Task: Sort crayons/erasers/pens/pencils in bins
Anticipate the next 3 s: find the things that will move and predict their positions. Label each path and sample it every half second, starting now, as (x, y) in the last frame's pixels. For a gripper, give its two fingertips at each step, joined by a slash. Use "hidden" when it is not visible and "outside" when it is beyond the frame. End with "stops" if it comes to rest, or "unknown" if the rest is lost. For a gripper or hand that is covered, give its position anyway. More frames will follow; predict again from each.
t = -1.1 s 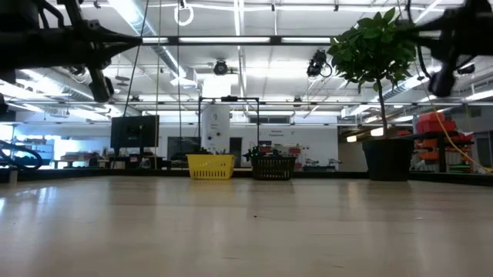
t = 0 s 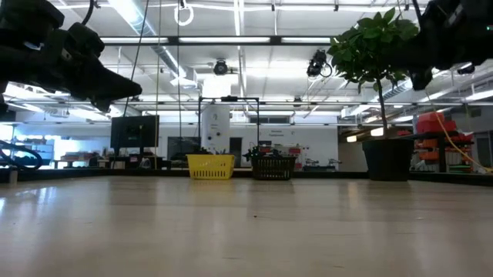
robot's right gripper: (377, 61)/(377, 61) (386, 91)/(386, 91) stops

